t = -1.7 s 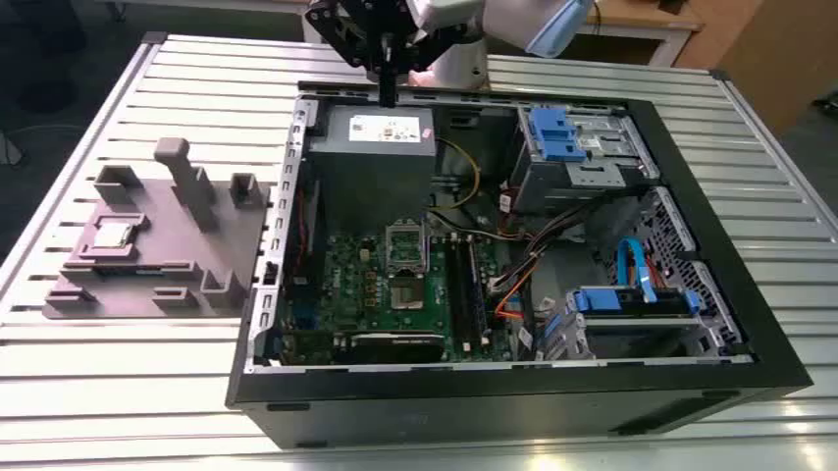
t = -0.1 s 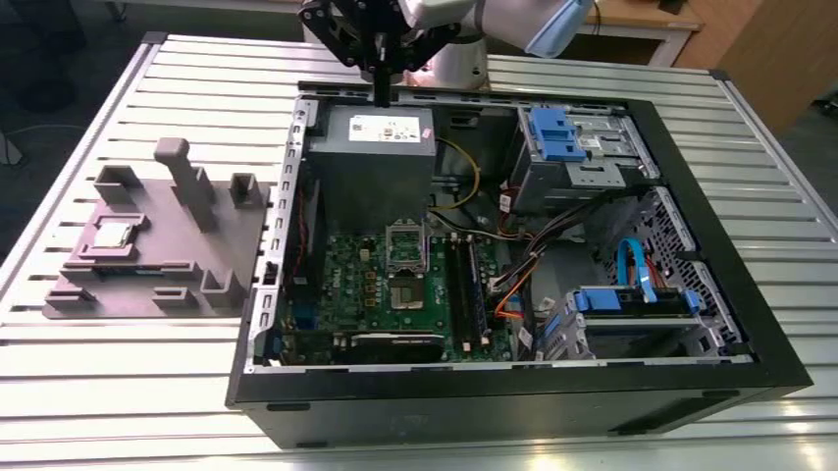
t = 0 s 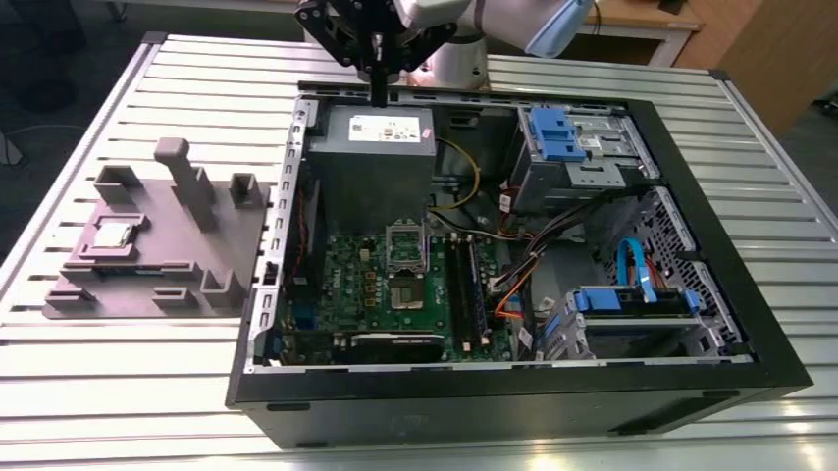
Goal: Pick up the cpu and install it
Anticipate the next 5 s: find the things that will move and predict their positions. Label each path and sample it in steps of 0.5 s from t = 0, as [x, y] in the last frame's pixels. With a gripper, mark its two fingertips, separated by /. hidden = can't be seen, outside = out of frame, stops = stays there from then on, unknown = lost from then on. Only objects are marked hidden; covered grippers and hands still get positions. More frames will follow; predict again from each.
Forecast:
gripper: [382, 106]/[382, 106] [377, 106]/[377, 106] [377, 106]/[376, 106] [373, 106]/[373, 106] [366, 106]/[365, 106] [356, 105]/[356, 105] [355, 105]/[355, 105] [352, 105]/[352, 105] stops

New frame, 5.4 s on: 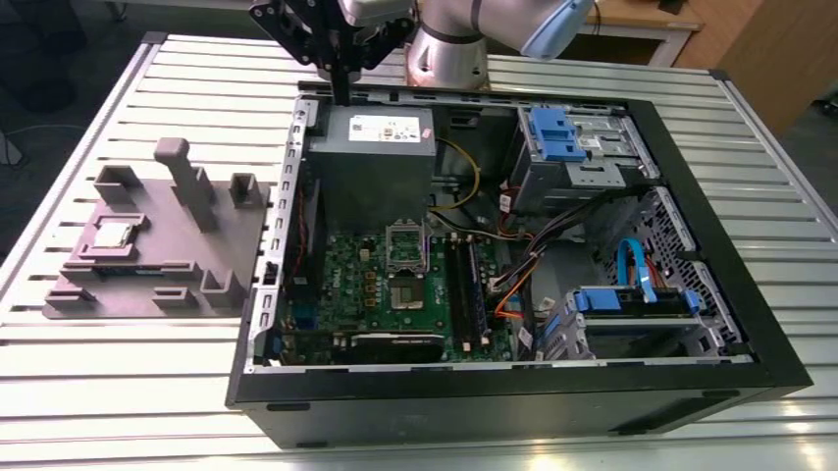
gripper: [345, 105]/[345, 105] [344, 105]/[344, 105] [343, 105]/[343, 105] [340, 105]/[340, 105] [336, 105]/[336, 105] [330, 105]/[329, 105] [318, 105]/[318, 105] [303, 104]/[303, 104] [290, 104]/[290, 104] [278, 104]/[277, 104] [267, 104]/[267, 104]

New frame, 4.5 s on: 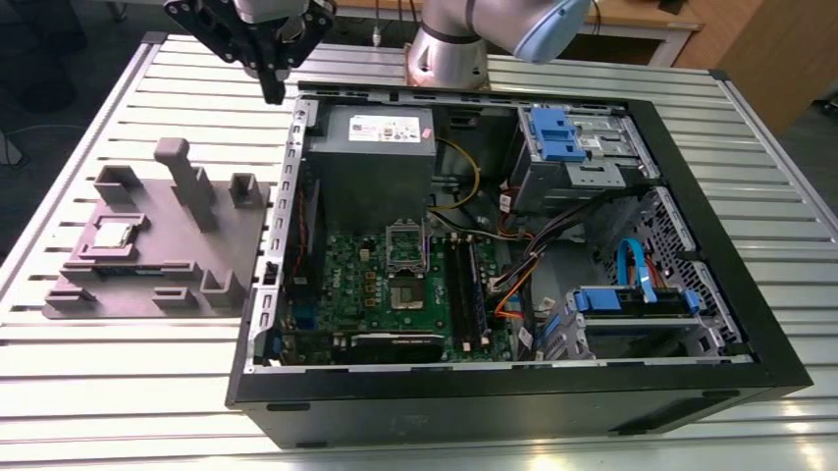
gripper: [278, 104]/[277, 104] [267, 104]/[267, 104] [256, 104]/[256, 104] [242, 105]/[241, 104] [218, 104]/[218, 104] [193, 105]/[193, 105] [169, 107]/[169, 107] [163, 109]/[163, 109] [161, 111]/[161, 111] [148, 115]/[148, 115] [125, 118]/[125, 118]

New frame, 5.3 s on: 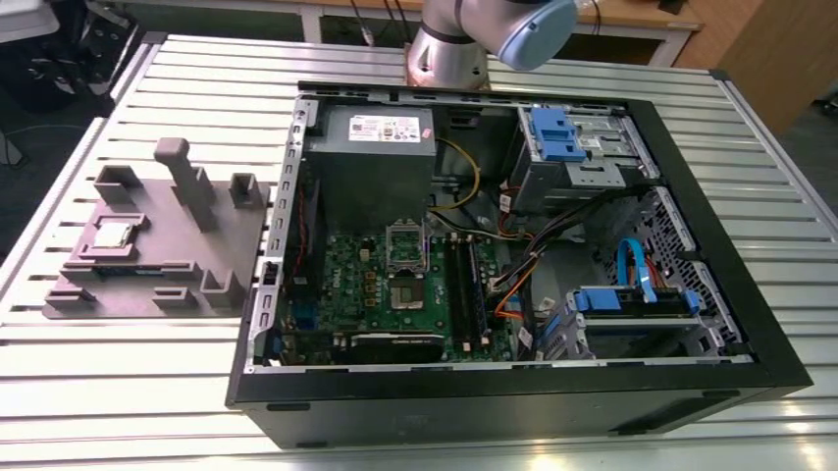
gripper: [110, 119]/[110, 119] [94, 119]/[94, 119] [92, 125]/[92, 125] [80, 132]/[79, 132] [60, 138]/[60, 138] [42, 145]/[42, 145] [43, 152]/[43, 152] [49, 159]/[48, 159] [63, 167]/[62, 167] [79, 174]/[58, 173] [84, 180]/[63, 180]

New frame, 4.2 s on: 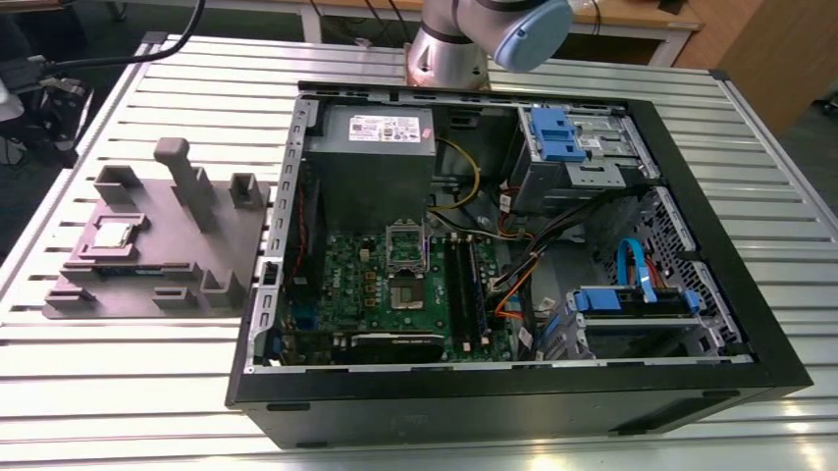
gripper: [69, 170]/[62, 170] [81, 176]/[60, 176] [85, 182]/[65, 182] [95, 187]/[62, 187] [103, 191]/[59, 192] [107, 192]/[57, 192] [107, 192]/[57, 192] [107, 192]/[57, 192] [108, 192]/[57, 193] [111, 197]/[62, 198] [113, 205]/[63, 207]

